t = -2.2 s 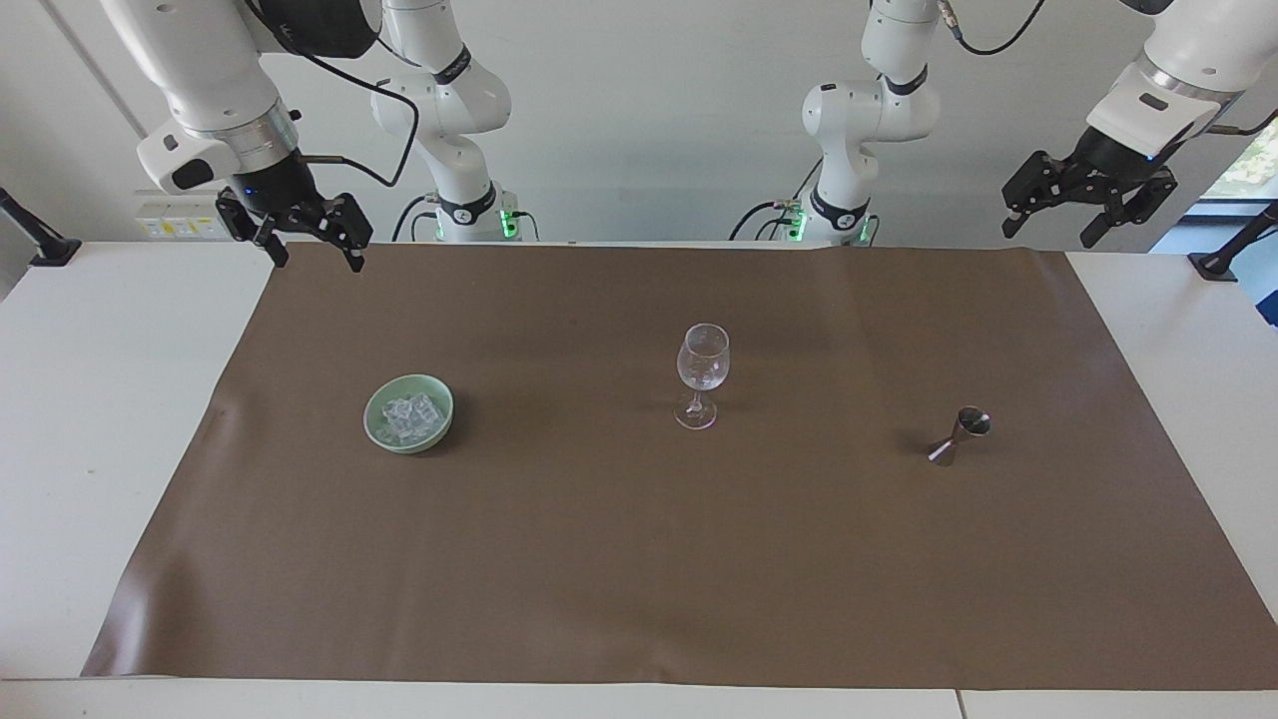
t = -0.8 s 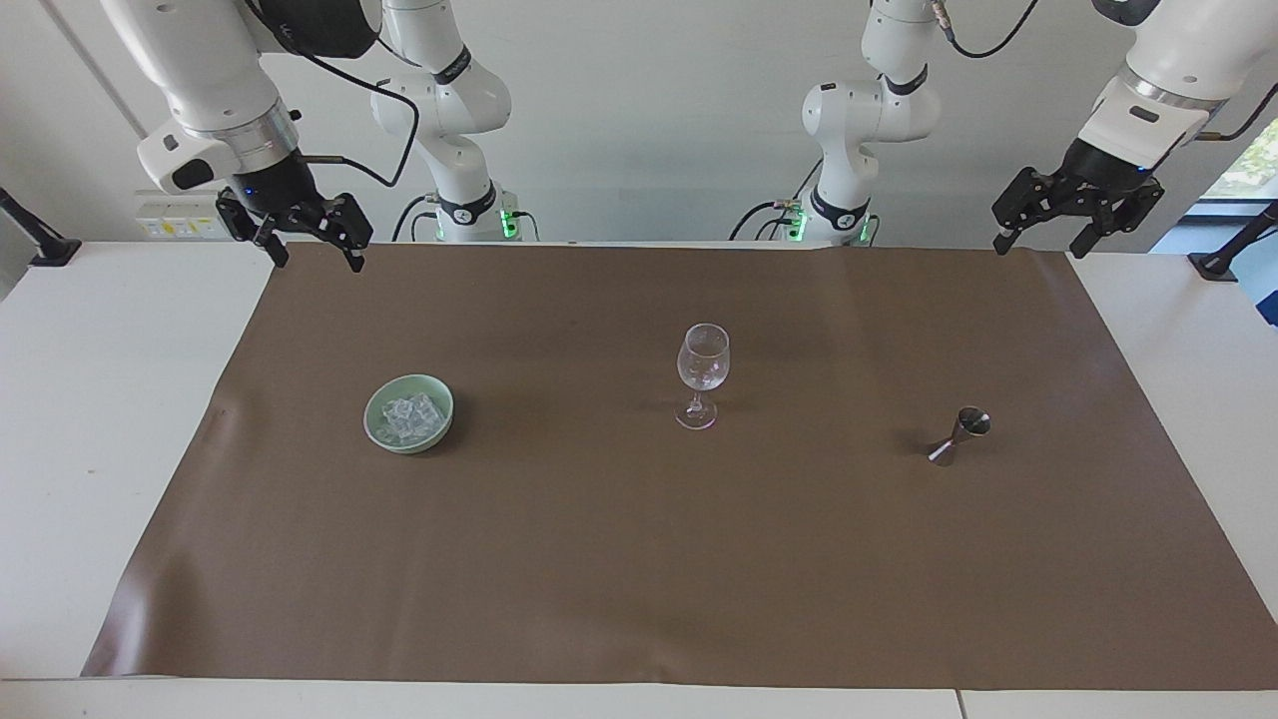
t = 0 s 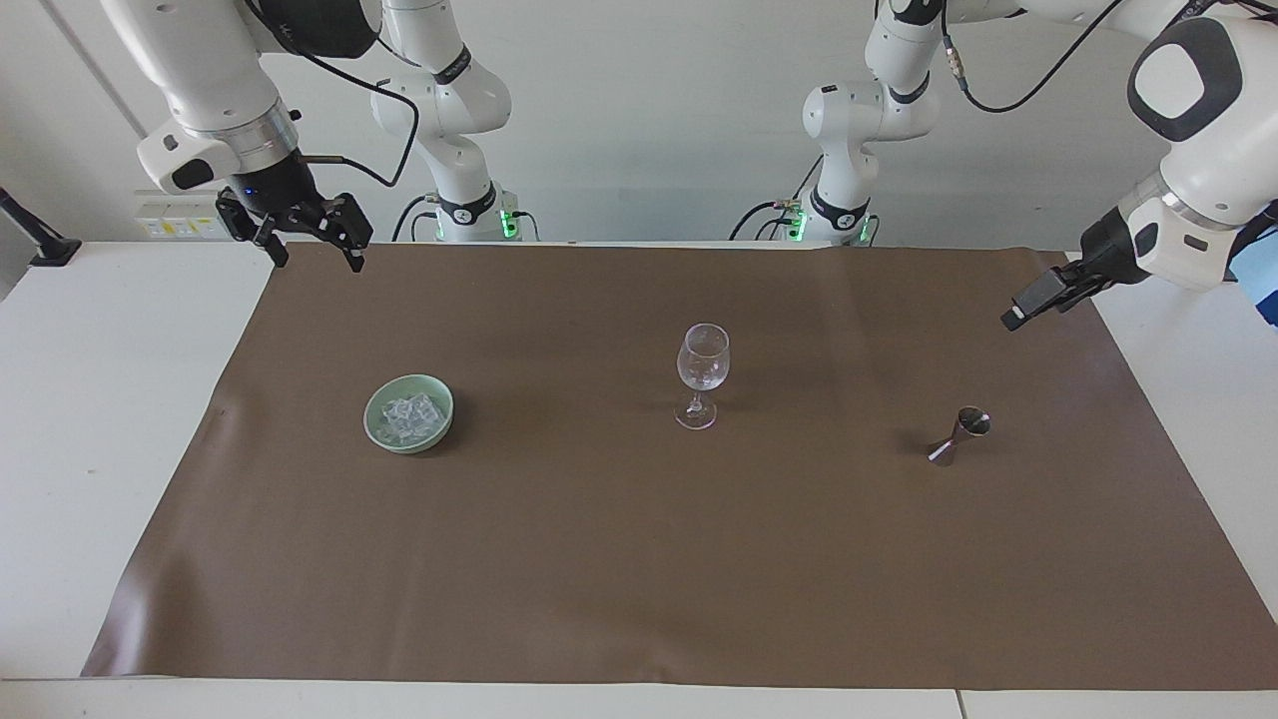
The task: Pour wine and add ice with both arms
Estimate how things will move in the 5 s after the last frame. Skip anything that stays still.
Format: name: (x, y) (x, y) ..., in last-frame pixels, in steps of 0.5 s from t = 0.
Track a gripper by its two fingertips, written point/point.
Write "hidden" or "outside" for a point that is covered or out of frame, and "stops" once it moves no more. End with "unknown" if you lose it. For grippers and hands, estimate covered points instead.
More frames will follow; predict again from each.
robot's left gripper: (1011, 321)/(1059, 305) (1024, 356)/(1038, 321) (1064, 396)/(1046, 349) (1053, 415)/(1025, 360) (1071, 440)/(1037, 384) (1028, 447)/(999, 395) (1008, 444)/(981, 395) (997, 454)/(969, 407) (987, 449)/(958, 406) (978, 445)/(948, 403) (977, 447)/(946, 406)

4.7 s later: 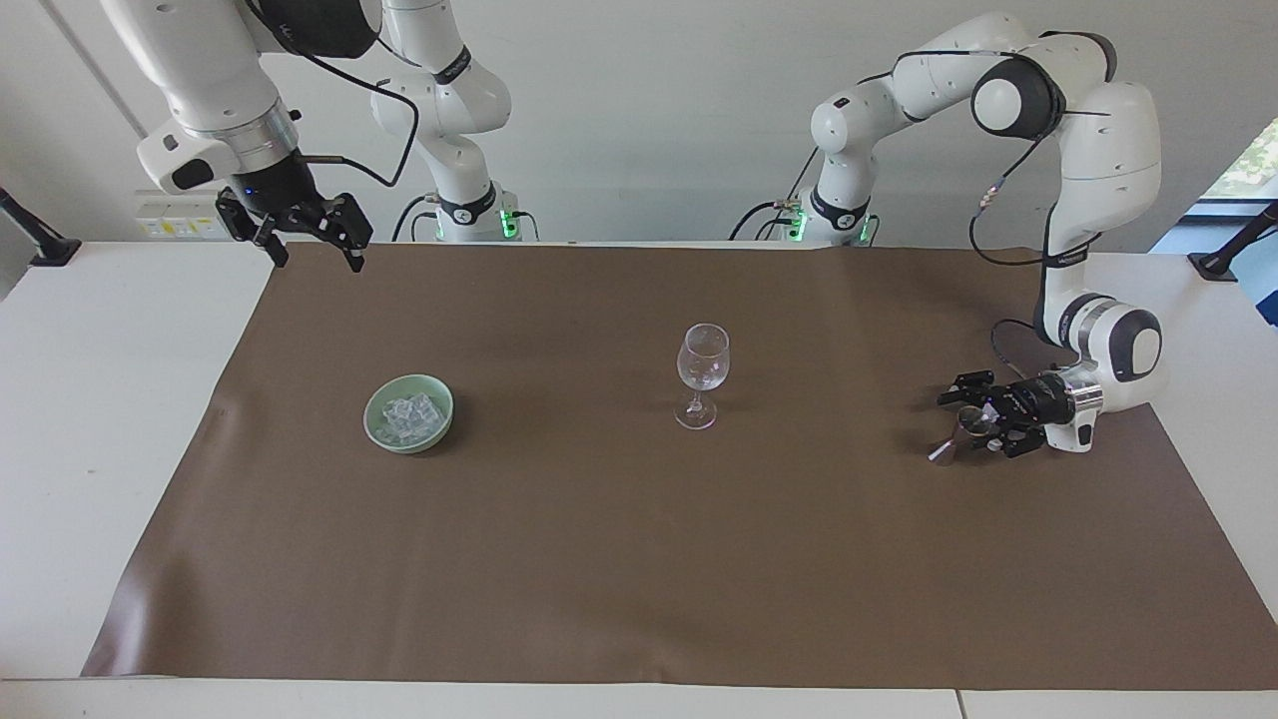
metal jigger: (961, 435) (961, 435) (961, 435) (961, 435) (961, 435) (961, 435) (962, 437) (962, 437) (965, 436) (966, 429) (958, 409)
robot's left gripper: (975, 444)/(943, 403) (978, 451)/(948, 409) (976, 455)/(947, 413) (969, 457)/(942, 417) (969, 457)/(942, 418) (965, 455)/(944, 425) (961, 449)/(950, 433) (961, 449)/(952, 436) (966, 450)/(956, 437) (966, 445)/(957, 431) (957, 424)/(949, 410)

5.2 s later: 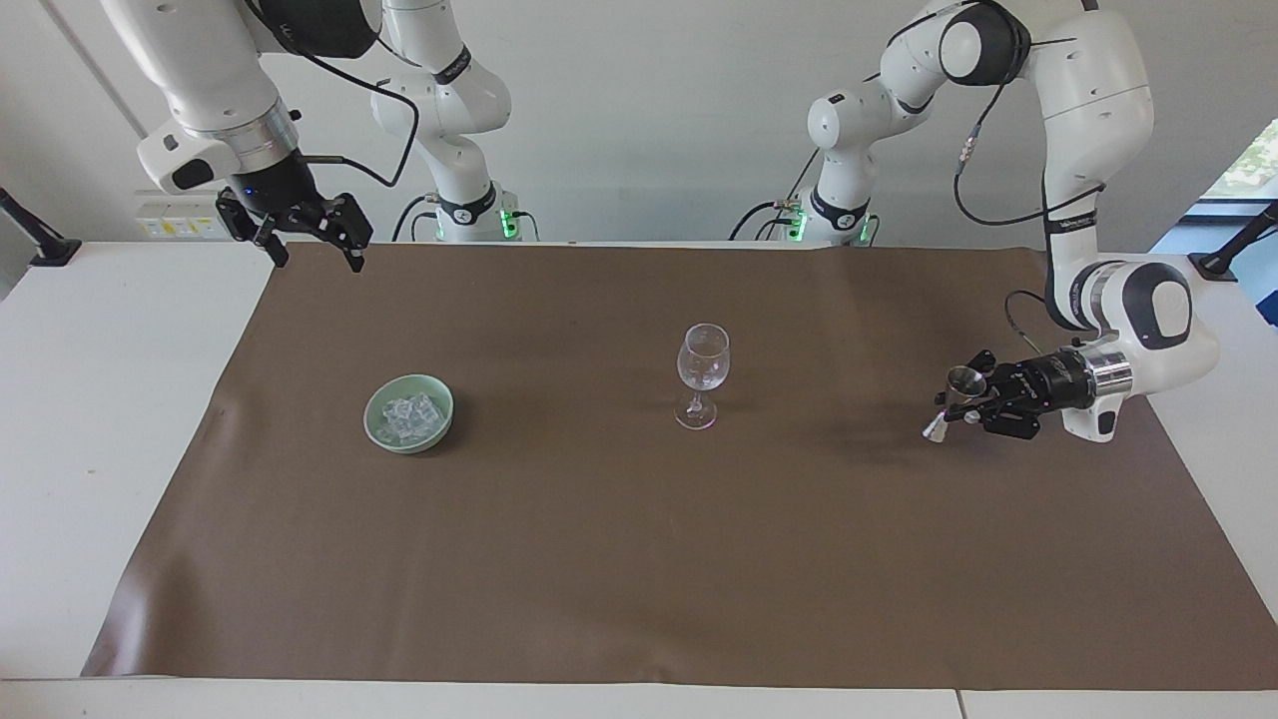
metal jigger: (955, 401) (926, 379) (883, 363) (832, 352) (793, 342) (766, 333) (750, 328) (745, 330) (742, 336) (747, 339) (749, 344)
robot's left gripper: (949, 415)/(940, 401) (923, 391)/(915, 377) (879, 375)/(873, 361) (828, 368)/(823, 354) (789, 358)/(785, 345) (762, 345)/(759, 333) (749, 342)/(747, 331) (742, 343)/(739, 333) (736, 349)/(735, 340) (748, 351)/(747, 343) (745, 356)/(744, 350)

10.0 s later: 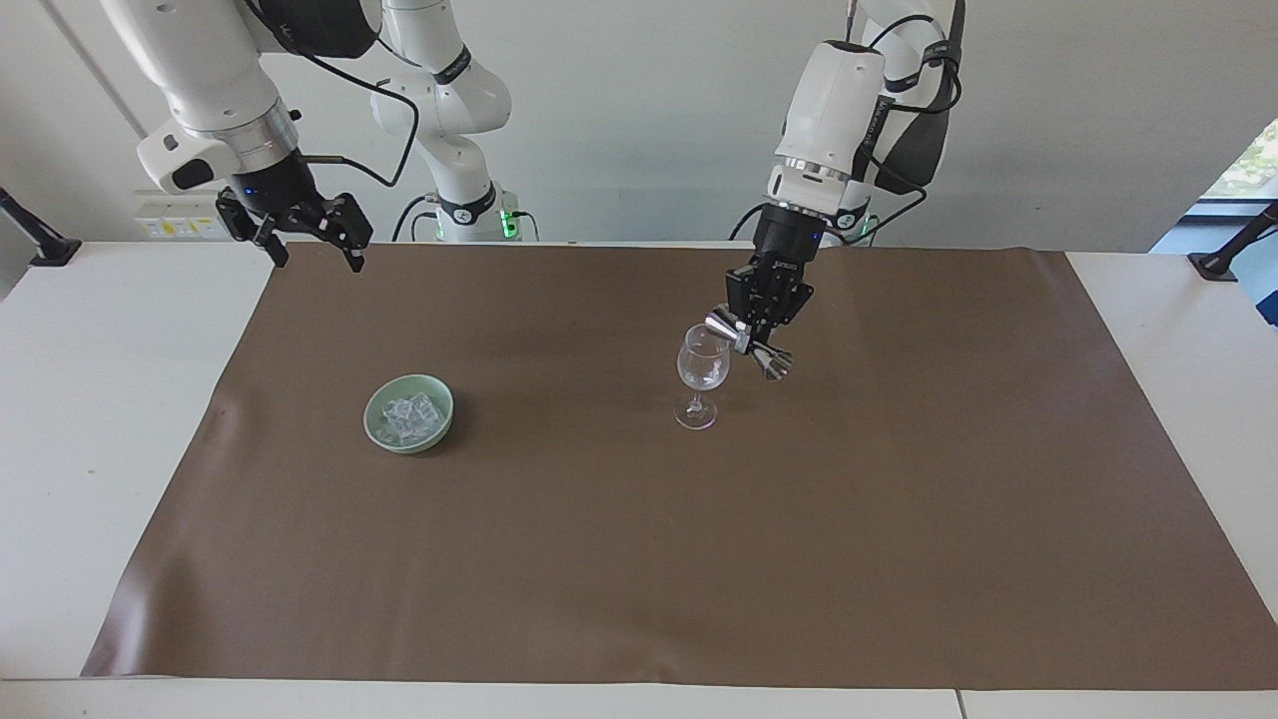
metal jigger: (749, 344) (739, 340) (750, 344) (772, 352) (812, 363) (867, 376) (917, 389) (951, 397) (977, 405) (984, 407) (974, 409)
robot's left gripper: (743, 351)/(754, 352) (735, 347)/(746, 349) (741, 353)/(752, 354) (766, 359)/(774, 357) (809, 375)/(812, 369) (866, 384)/(863, 375) (927, 405)/(921, 393) (957, 417)/(949, 404) (969, 420)/(961, 408) (982, 423)/(974, 411) (969, 422)/(962, 410)

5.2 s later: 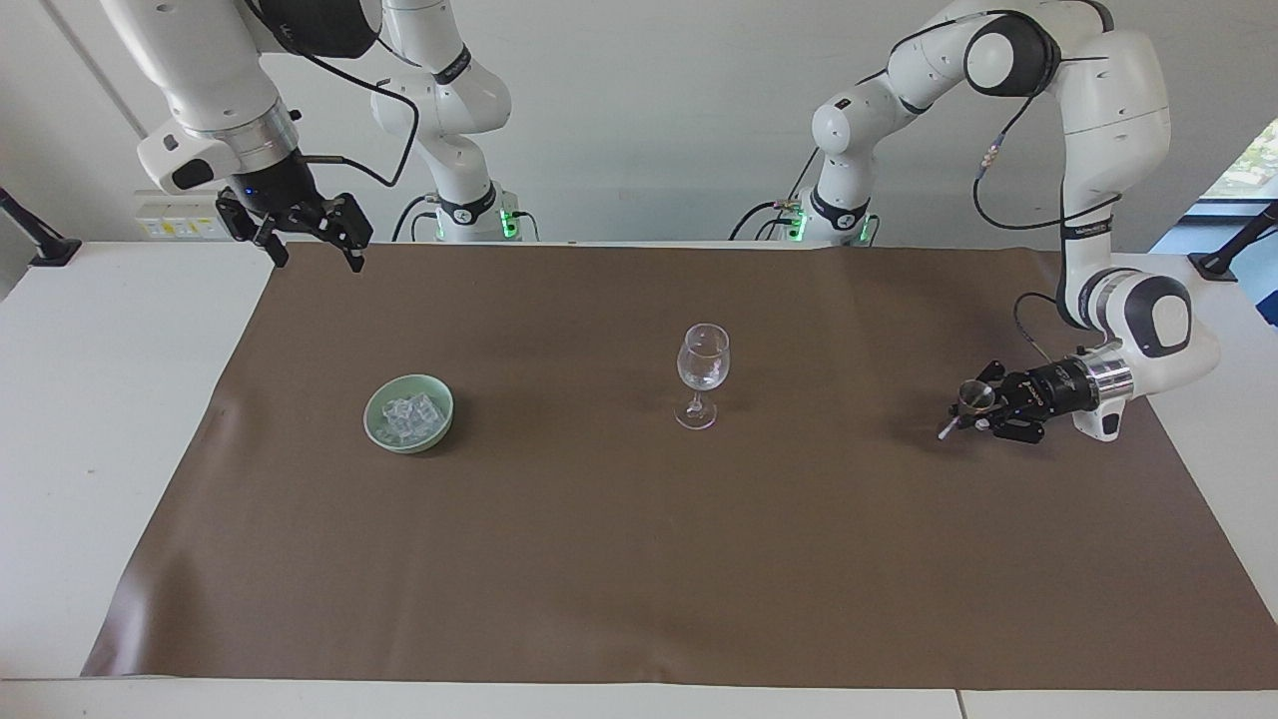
robot's left gripper: (962, 425)/(955, 413) (961, 432)/(954, 420) (952, 437)/(945, 426) (951, 439)/(945, 428) (951, 440)/(945, 429) (954, 443)/(944, 423) (988, 448)/(965, 406) (1019, 444)/(996, 398) (1065, 423)/(1045, 381) (1086, 392)/(1081, 358) (1059, 328)/(1080, 311)

